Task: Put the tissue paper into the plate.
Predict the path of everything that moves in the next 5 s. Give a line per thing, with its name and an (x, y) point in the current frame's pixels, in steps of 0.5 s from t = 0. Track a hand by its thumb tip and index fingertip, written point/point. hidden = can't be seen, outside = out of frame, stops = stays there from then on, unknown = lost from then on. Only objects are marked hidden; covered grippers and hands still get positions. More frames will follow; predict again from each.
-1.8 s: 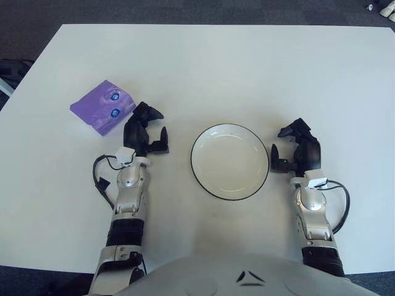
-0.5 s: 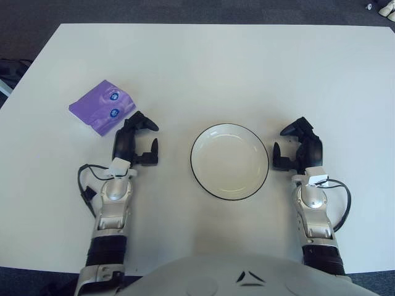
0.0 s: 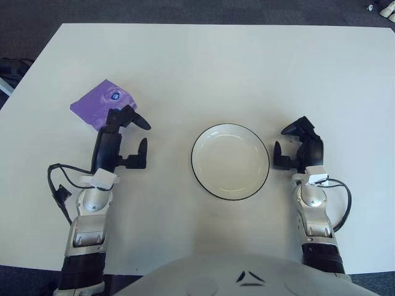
left robot hand: (146, 138)/(151, 128) (133, 133)/(140, 122) (109, 124)/(106, 107) (118, 120)/(116, 90) (127, 116)/(125, 73) (135, 112)/(135, 56) (135, 121)/(141, 70) (133, 122)/(143, 74) (129, 126)/(141, 80) (124, 125)/(134, 79) (118, 126)/(128, 77)

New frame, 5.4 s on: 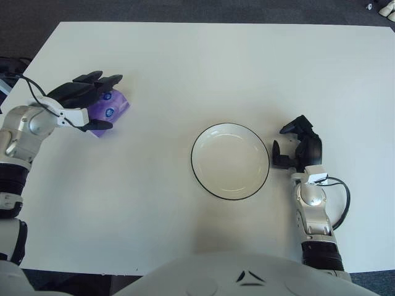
purple tissue pack: (98, 109) (98, 109) (98, 109) (99, 109) (101, 110) (107, 113) (112, 118) (114, 118) (114, 118) (114, 118) (119, 117)
left robot hand: (113, 126)/(122, 76) (111, 118)/(109, 75) (108, 110)/(96, 74) (111, 105)/(93, 76) (121, 106)/(102, 79) (130, 110)/(111, 82) (135, 114)/(116, 86) (134, 116)/(114, 81) (132, 123)/(116, 91) (133, 129)/(117, 96) (140, 130)/(122, 95)

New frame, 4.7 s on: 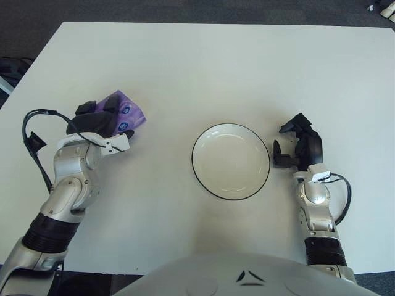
purple tissue pack: (114, 118) (122, 116) (127, 113) (132, 106) (135, 103) (136, 101) (136, 101) (136, 101) (137, 101) (139, 99) (142, 97)
left robot hand: (133, 131)/(118, 97) (144, 129)/(125, 94) (151, 126)/(130, 90) (157, 118)/(133, 82) (159, 112)/(136, 82) (158, 107)/(139, 83) (155, 103)/(140, 84) (153, 102)/(141, 84) (150, 102)/(141, 83) (148, 101)/(141, 85) (147, 99)/(141, 87)
right robot hand: (275, 139)/(279, 132) (277, 141)/(280, 134) (280, 145)/(283, 138) stops

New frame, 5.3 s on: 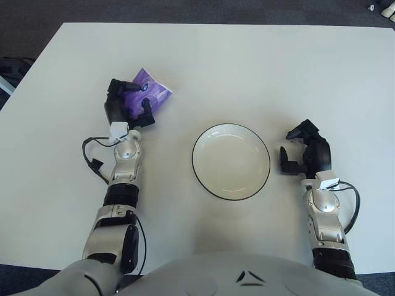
purple tissue pack: (143, 96) (147, 95) (151, 94) (168, 97) (190, 104) (193, 106) stops
left robot hand: (146, 99)/(141, 88) (145, 98)/(141, 89) (141, 97)/(138, 89) (147, 86)/(139, 84) (162, 71)/(144, 77) (172, 65)/(149, 74) (173, 78)/(160, 78) (172, 94)/(173, 85) (184, 111)/(196, 68) (185, 118)/(203, 70) (185, 125)/(210, 72)

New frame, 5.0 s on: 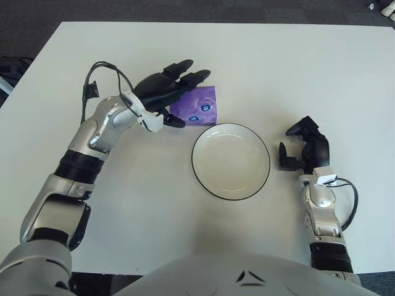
purple tissue pack: (193, 106) (193, 106) (193, 106) (192, 105) (188, 100) (184, 95) stops
left robot hand: (185, 125)/(210, 72) (190, 130)/(217, 80) (195, 136)/(224, 89) (199, 139)/(227, 94) (196, 132)/(219, 87) (194, 126)/(210, 79) (194, 121)/(204, 71) (194, 116)/(199, 63) (196, 110)/(194, 52) (193, 111)/(186, 58) (195, 111)/(186, 65)

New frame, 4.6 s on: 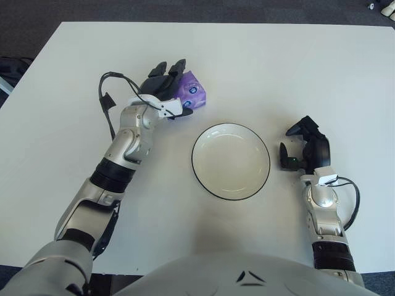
purple tissue pack: (182, 94) (183, 93) (185, 90) (188, 86) (187, 86) (186, 86) (184, 86) (180, 84) (178, 83) (184, 75) (199, 70)
left robot hand: (193, 111)/(185, 59) (196, 111)/(187, 66) (200, 108)/(190, 66) (202, 104)/(192, 63) (195, 102)/(191, 64) (193, 102)/(194, 64) (191, 102)/(196, 63) (187, 98)/(186, 62) (184, 94)/(179, 60) (185, 86)/(183, 46) (197, 86)/(203, 37)

